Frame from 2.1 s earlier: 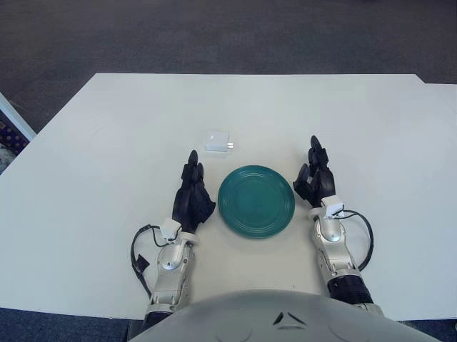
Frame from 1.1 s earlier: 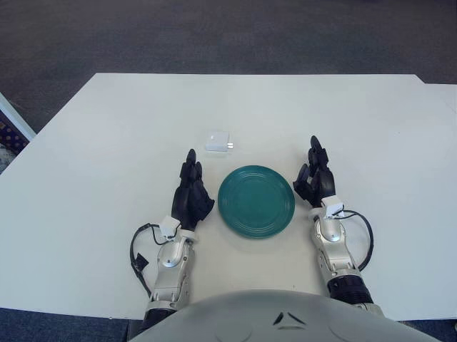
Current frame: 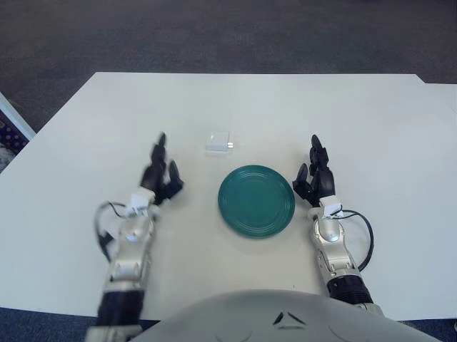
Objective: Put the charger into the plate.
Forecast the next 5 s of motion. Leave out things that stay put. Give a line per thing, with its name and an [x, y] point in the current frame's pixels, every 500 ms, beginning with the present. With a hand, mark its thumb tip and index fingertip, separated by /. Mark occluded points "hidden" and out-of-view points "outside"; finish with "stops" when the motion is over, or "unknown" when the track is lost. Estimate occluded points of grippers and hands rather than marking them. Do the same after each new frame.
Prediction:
left robot hand: [172, 162]/[163, 134] [176, 105]/[160, 45] [196, 130]/[202, 77] [197, 153]/[211, 112] [199, 157]/[214, 122] [205, 153]/[218, 118] [209, 149]/[220, 114] [213, 146]/[220, 113] [217, 144]/[221, 115] [220, 144]/[222, 117] [220, 145]/[221, 119]
right robot hand: [304, 165]/[314, 136] [297, 163]/[308, 132] [299, 161]/[310, 130] [298, 159]/[309, 127] [295, 159]/[304, 125] [289, 158]/[297, 121] [282, 161]/[289, 124] [277, 175]/[290, 140] [279, 184]/[294, 151] [280, 181]/[290, 152] [280, 171]/[283, 137]

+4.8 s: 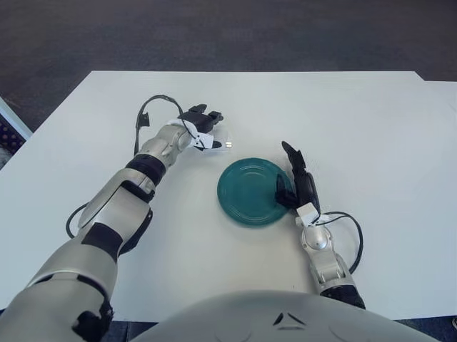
left robot hand: [221, 145]/[222, 118] [219, 145]/[220, 120] [220, 147]/[221, 123] [219, 151]/[220, 128] [219, 151]/[220, 128] [218, 151]/[220, 128] stops
right robot hand: [279, 175]/[283, 143] [281, 162]/[283, 126] [290, 159]/[294, 121] [300, 156]/[310, 121] [303, 157]/[309, 126] [306, 165]/[310, 138] [311, 170]/[314, 142] [321, 174]/[323, 145] [334, 176]/[331, 144] [347, 178]/[338, 143] [358, 186]/[341, 147]

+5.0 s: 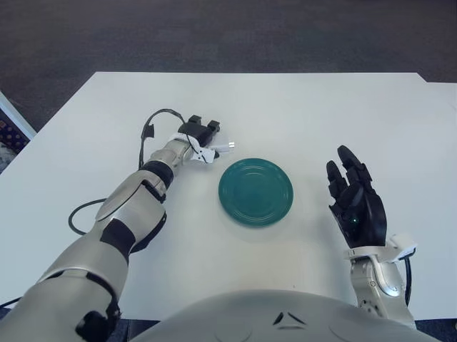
white charger: [219, 143] [220, 142] [221, 141] [222, 140] [239, 109] [242, 90] [245, 122] [248, 154] [257, 189] [261, 202] [257, 208]
left robot hand: [218, 155]/[218, 130] [218, 153]/[219, 129] [219, 152]/[220, 127] [221, 151]/[220, 126] [235, 123]/[237, 94] [236, 107]/[243, 72] [237, 138]/[250, 104] [237, 169]/[257, 137] [243, 200]/[268, 172] [245, 207]/[271, 186] [242, 211]/[269, 192]
right robot hand: [358, 186]/[341, 147] [371, 184]/[347, 144] [372, 182]/[349, 141] [373, 180]/[351, 138] [362, 178]/[348, 136] [357, 177]/[346, 137] [355, 175]/[345, 136] [352, 174]/[343, 135] [351, 173]/[343, 135] stops

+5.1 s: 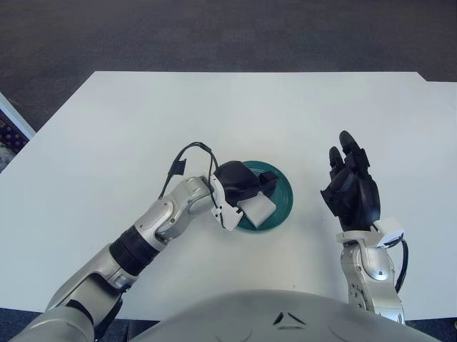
left robot hand: [241, 212]/[268, 193] [242, 210]/[268, 190] [246, 212]/[271, 187] [249, 215]/[272, 182] [250, 216]/[275, 177] [251, 216]/[277, 173] [246, 190]/[264, 146] [234, 132]/[235, 87] [222, 117]/[220, 84] [204, 117]/[193, 98] [197, 149]/[189, 134]
right robot hand: [348, 170]/[343, 132] [347, 170]/[342, 133] [346, 170]/[342, 133] [345, 169]/[341, 132] [345, 168]/[341, 131] [345, 168]/[341, 131] [345, 167]/[340, 131] [340, 168]/[338, 131] [335, 167]/[332, 131] [324, 167]/[316, 133] [319, 169]/[312, 142]

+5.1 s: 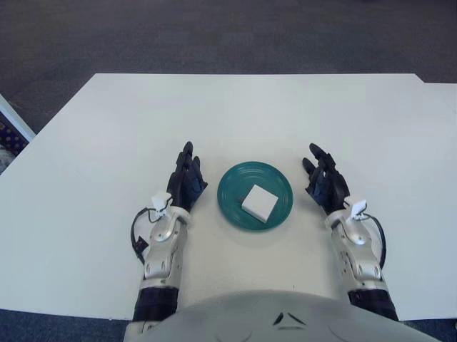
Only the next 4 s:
left robot hand: [196, 157]/[190, 143] [193, 157]/[186, 142] [193, 157]/[186, 143] [192, 158]/[185, 145] [190, 158]/[183, 145] [188, 157]/[180, 144] [187, 156]/[178, 143] stops
right robot hand: [318, 170]/[311, 145] [320, 158]/[311, 140] stops

